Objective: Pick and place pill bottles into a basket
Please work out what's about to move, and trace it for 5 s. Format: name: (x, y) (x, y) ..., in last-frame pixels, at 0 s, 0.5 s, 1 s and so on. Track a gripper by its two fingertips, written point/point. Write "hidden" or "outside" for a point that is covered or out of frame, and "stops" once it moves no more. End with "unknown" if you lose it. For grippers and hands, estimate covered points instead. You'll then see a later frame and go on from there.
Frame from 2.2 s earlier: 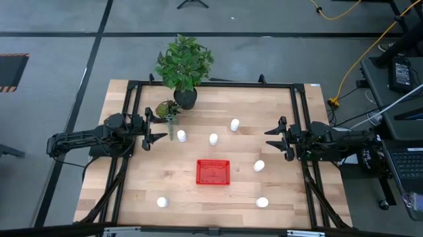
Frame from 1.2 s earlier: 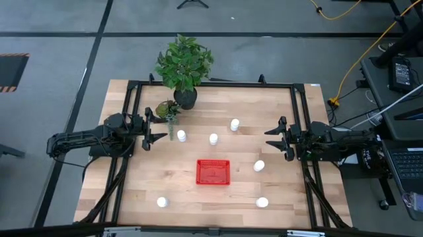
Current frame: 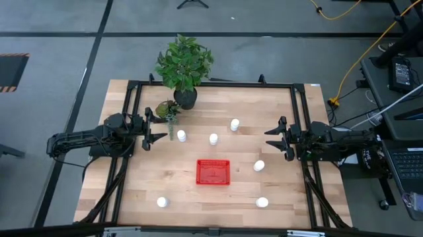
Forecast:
robot's right gripper: (266, 142)/(265, 134) (270, 129)/(269, 122) (266, 131)/(266, 125) (265, 132)/(266, 124) (266, 139)/(265, 131) stops

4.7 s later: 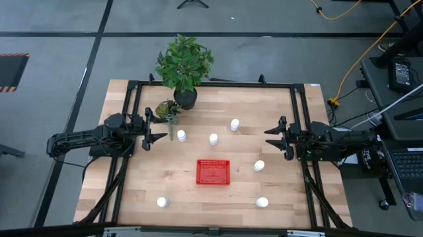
robot's left gripper: (168, 122)/(168, 134) (168, 122)/(168, 134) (168, 122)/(168, 134) (168, 122)/(168, 134) (168, 122)/(168, 134) (167, 119)/(166, 131) (166, 120)/(163, 132) (162, 106)/(164, 114) (159, 102)/(162, 108) stops
robot's right gripper: (266, 141)/(265, 133) (266, 141)/(265, 133) (266, 141)/(265, 133) (266, 141)/(265, 133) (266, 141)/(265, 133) (266, 141)/(265, 133) (266, 141)/(265, 133) (269, 130)/(269, 122) (281, 121)/(281, 113) (260, 125)/(262, 116) (235, 128)/(240, 117)

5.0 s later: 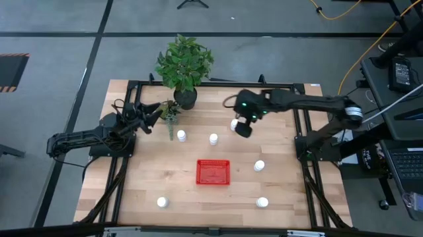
white pill bottle: (235, 124) hidden hidden hidden hidden (218, 151) hidden hidden hidden hidden hidden
robot's left gripper: (161, 104)/(163, 111) (162, 106)/(164, 113) (162, 106)/(164, 113) (163, 107)/(165, 114) (163, 107)/(165, 114) (165, 112)/(167, 119) (167, 117)/(168, 125) (168, 118)/(169, 127) (169, 120)/(169, 129) stops
robot's right gripper: (235, 128)/(240, 117) (234, 125)/(241, 116) (230, 130)/(237, 120) (232, 130)/(237, 123) (232, 131)/(234, 126) (223, 152)/(223, 144) (219, 165)/(219, 157) (220, 170)/(220, 163) (223, 172)/(223, 165) (223, 171)/(223, 164) (222, 171)/(224, 159)

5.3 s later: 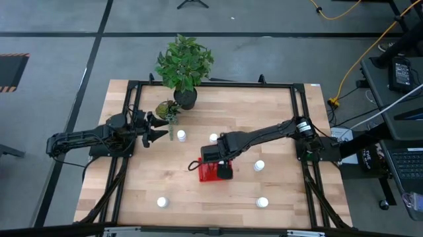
robot's right gripper: (221, 163)/(222, 150) (209, 135)/(213, 124) (212, 139)/(217, 129) (210, 146)/(214, 135) (211, 146)/(215, 136) (211, 144)/(213, 138) (207, 150)/(208, 143) (210, 163)/(211, 156) (207, 169)/(208, 162) (203, 169)/(203, 162) (207, 169)/(207, 162)

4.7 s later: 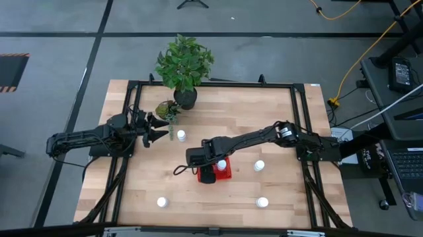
robot's right gripper: (203, 169)/(204, 162) (209, 170)/(209, 163) (212, 169)/(212, 162) (214, 169)/(215, 160) (213, 168)/(214, 158) (209, 164)/(211, 153) (188, 144)/(189, 131) (196, 123)/(199, 108) (256, 137)/(259, 124) (262, 161)/(262, 148) (257, 167)/(262, 153)

